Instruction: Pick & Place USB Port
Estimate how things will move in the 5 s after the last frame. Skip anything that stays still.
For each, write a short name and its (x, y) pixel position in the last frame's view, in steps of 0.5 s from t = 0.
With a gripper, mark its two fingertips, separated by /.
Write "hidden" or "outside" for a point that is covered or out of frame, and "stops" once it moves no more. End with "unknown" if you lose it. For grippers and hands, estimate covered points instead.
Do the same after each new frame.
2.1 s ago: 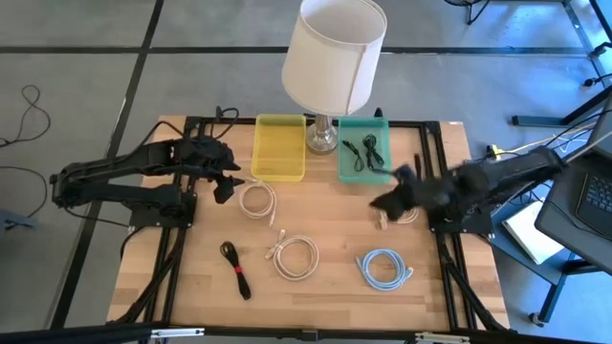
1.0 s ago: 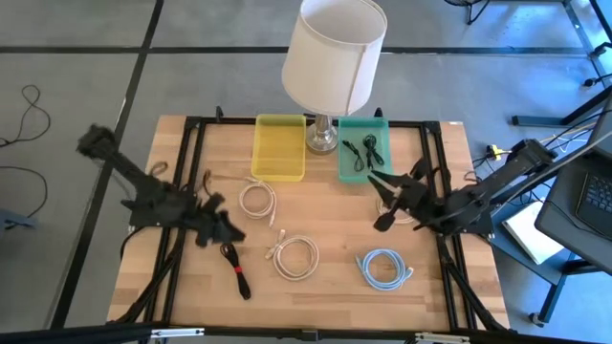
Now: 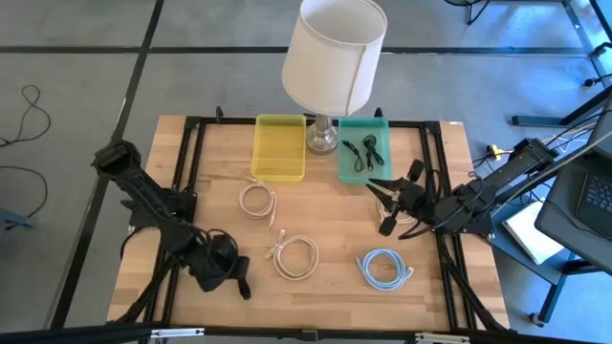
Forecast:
black cable with red tie: (236, 270) (236, 270) (236, 270) (236, 270) (236, 270) (236, 270) (241, 255) (261, 215) (289, 186) (313, 175) (313, 175)
robot's left gripper: (232, 274)/(237, 275) (230, 251)/(235, 252) (231, 264)/(242, 264) (227, 271)/(242, 271) (230, 269)/(244, 268) (232, 267)/(244, 266) (244, 259)/(246, 260) (261, 208)/(262, 210) (298, 188)/(298, 191) (318, 178)/(318, 181) (318, 179)/(317, 181)
robot's right gripper: (367, 184)/(369, 180) (365, 189)/(367, 185) (365, 195)/(367, 191) (368, 196)/(369, 192) (368, 199)/(369, 194) (368, 198)/(369, 194) (368, 198)/(369, 194) (369, 192)/(370, 188) (358, 184)/(359, 180) (328, 182)/(334, 163) (315, 184)/(321, 166)

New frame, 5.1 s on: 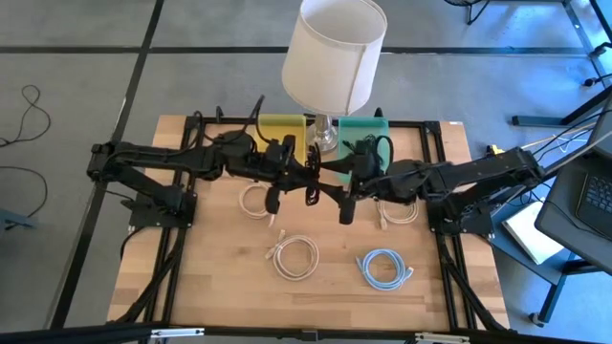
black cable with red tie: (313, 175) (313, 174) (340, 170) (367, 166) (403, 165) (390, 166) (382, 153) (377, 148) (373, 149) (370, 150) (368, 149)
robot's left gripper: (318, 179)/(317, 182) (318, 180)/(317, 183) (319, 173)/(317, 185) (285, 166)/(286, 183) (250, 155)/(255, 169) (246, 157)/(251, 171) (246, 161)/(251, 174) stops
robot's right gripper: (314, 183)/(319, 166) (308, 175)/(310, 167) (313, 172)/(314, 170) (361, 161)/(362, 160) (402, 168)/(403, 167) (384, 165)/(385, 164) (379, 147)/(379, 147) (374, 139)/(375, 139) (370, 143)/(371, 143) (365, 141)/(373, 137) (370, 133)/(380, 127)

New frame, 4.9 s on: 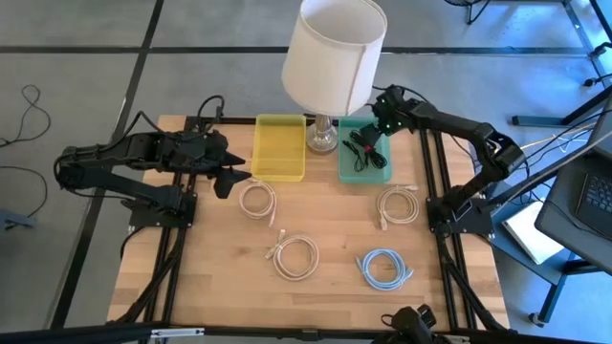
robot's left gripper: (245, 163)/(250, 175) (242, 165)/(247, 177) (241, 166)/(247, 179) (241, 166)/(247, 178) (239, 162)/(246, 174) (237, 152)/(245, 164) (236, 149)/(245, 162) (235, 145)/(244, 160) (231, 136)/(241, 151) (229, 131)/(240, 146) (228, 124)/(240, 138)
robot's right gripper: (367, 133)/(378, 128) (410, 146)/(420, 139) (414, 180)/(422, 177) (420, 182)/(419, 182) (405, 218)/(408, 214) (396, 230)/(396, 224) (379, 212)/(381, 206) (375, 211)/(377, 205) (359, 204)/(360, 198) (382, 222)/(384, 217) (391, 212)/(395, 207)

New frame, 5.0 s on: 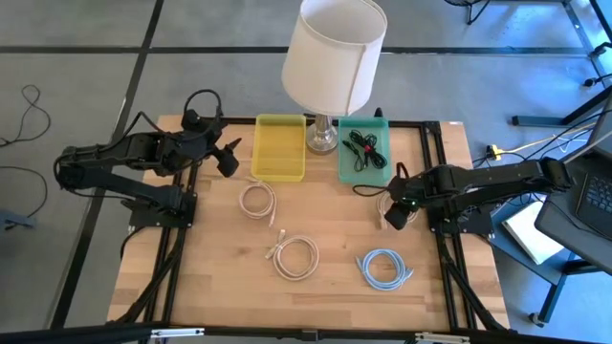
coiled white cable: (398, 204) (398, 204) (398, 204) (398, 204) (383, 187) (368, 170) (345, 156) (292, 159) (278, 154) (264, 149) (237, 141)
robot's left gripper: (228, 124)/(240, 138) (226, 122)/(239, 136) (226, 122)/(239, 136) (226, 122)/(239, 136) (226, 122)/(239, 136) (230, 122)/(242, 136) (254, 128)/(260, 143) (269, 163)/(262, 179) (278, 166)/(272, 182) (265, 172)/(264, 174) (247, 163)/(247, 165)
robot's right gripper: (391, 212)/(395, 207) (383, 215)/(388, 210) (383, 214)/(393, 209) (376, 212)/(386, 207) (385, 207)/(386, 206) (379, 192)/(381, 191) (338, 179)/(338, 176) (291, 188)/(291, 185) (273, 183)/(273, 180) (289, 181)/(289, 171) (361, 167)/(371, 150)

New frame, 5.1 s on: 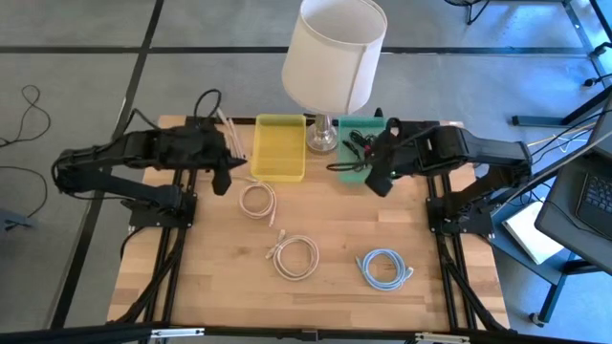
coiled white cable: (230, 140) (248, 133) (266, 134) (273, 145) (272, 150) stops
robot's left gripper: (246, 159)/(247, 161) (263, 153)/(264, 154) (279, 144)/(279, 145) (290, 158)/(290, 159) (286, 154)/(287, 154) (282, 152)/(285, 154) (287, 141)/(291, 146) (243, 162)/(247, 168) (236, 173)/(236, 173) (209, 182)/(209, 182) (193, 234)/(193, 234)

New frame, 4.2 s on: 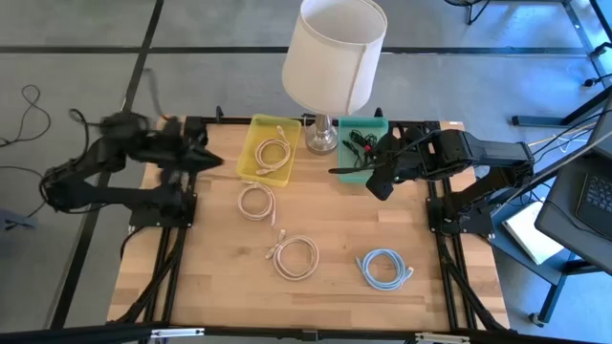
robot's left gripper: (224, 163)/(224, 163) (209, 219)/(209, 219) (207, 238)/(207, 238) (232, 227)/(232, 227) (232, 228)/(232, 228) (234, 218)/(234, 218) (238, 220)/(238, 220) (251, 205)/(250, 211) (249, 207)/(248, 217) (251, 210)/(251, 219) (248, 223)/(248, 223)

